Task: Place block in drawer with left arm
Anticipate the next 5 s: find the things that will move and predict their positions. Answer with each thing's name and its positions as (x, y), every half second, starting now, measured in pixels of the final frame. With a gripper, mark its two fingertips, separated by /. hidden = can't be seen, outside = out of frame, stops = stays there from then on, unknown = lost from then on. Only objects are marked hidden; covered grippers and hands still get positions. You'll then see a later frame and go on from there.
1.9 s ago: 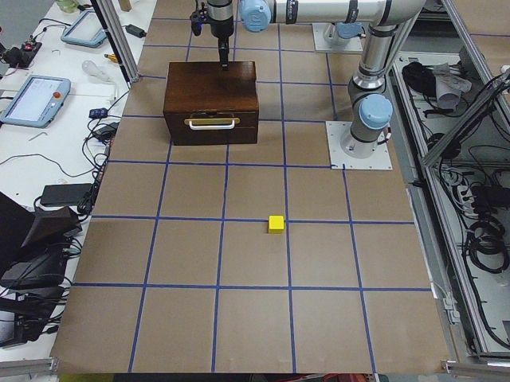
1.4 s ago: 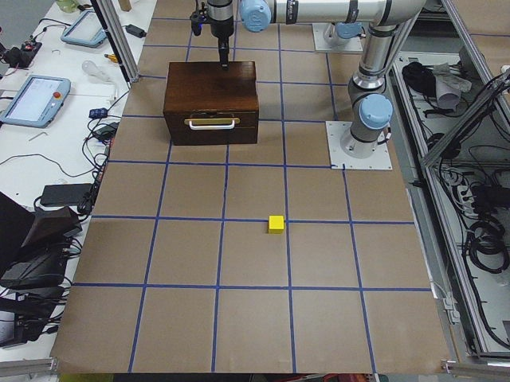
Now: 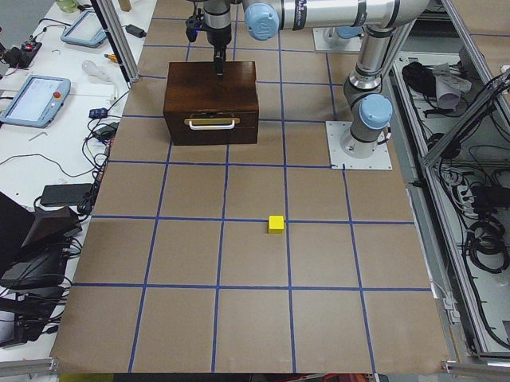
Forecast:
wooden drawer with white handle: (212, 116) (212, 116) (212, 116) (212, 116) (212, 116) (212, 116) (212, 116) (212, 117) (212, 120) (212, 125) (212, 130)
robot's left gripper: (220, 85)/(221, 67) (217, 116)/(216, 94) (214, 139)/(214, 117) (212, 144)/(212, 121) (214, 146)/(213, 124) (215, 148)/(214, 126) (215, 149)/(214, 127) (213, 150)/(213, 128) (213, 155)/(213, 133) (216, 167)/(216, 145) (219, 175)/(217, 153)

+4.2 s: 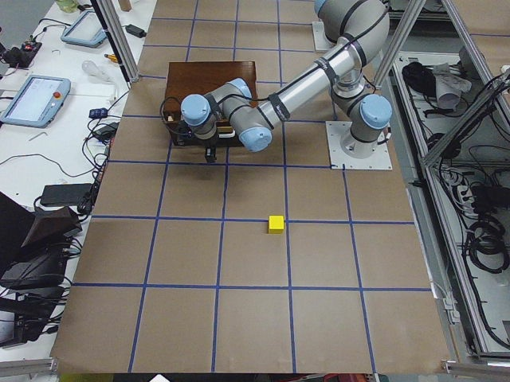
wooden drawer with white handle: (212, 122) (212, 127) (213, 132) (213, 136) stops
robot's left gripper: (214, 158)/(214, 137) (217, 170)/(216, 148) (219, 178)/(218, 155) (220, 181)/(218, 158) (221, 182)/(218, 159) (220, 181)/(217, 158) (220, 176)/(217, 152) (236, 197)/(239, 171) (255, 220)/(267, 197) (262, 234)/(280, 217) (264, 234)/(287, 224)

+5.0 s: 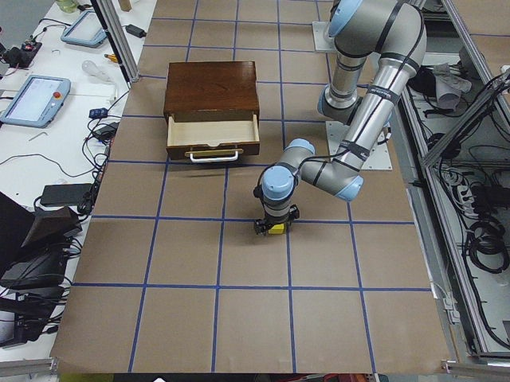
yellow block: (276, 224) (276, 224) (276, 224) (276, 224) (276, 224) (276, 224) (276, 224) (276, 224) (275, 225) (269, 219) (263, 213)

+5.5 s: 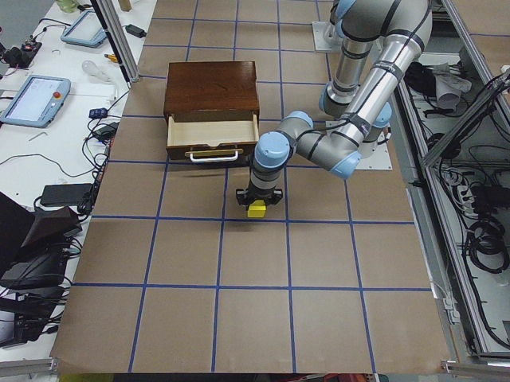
yellow block: (257, 208) (235, 170) (214, 132) (209, 124) (211, 127) (213, 131) (215, 133) stops
robot's left gripper: (248, 210)/(263, 210) (221, 163)/(237, 163) (201, 126)/(216, 125) (203, 127)/(217, 124) (208, 128)/(221, 126) (208, 133)/(221, 133) (209, 134)/(223, 134) (209, 134)/(225, 133) (204, 124)/(228, 121) (208, 97)/(230, 86) (218, 71)/(232, 56)

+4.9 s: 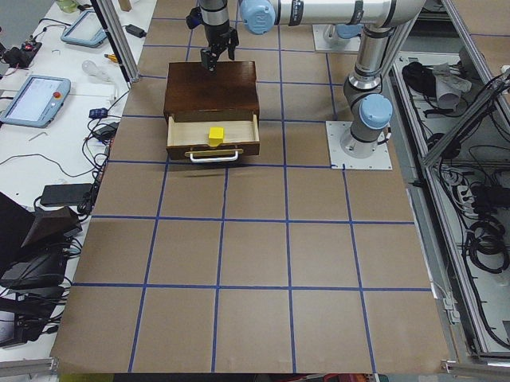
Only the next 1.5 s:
robot's left gripper: (215, 75)/(231, 61) (229, 66)/(235, 50) (230, 65)/(232, 49) (231, 64)/(230, 48)

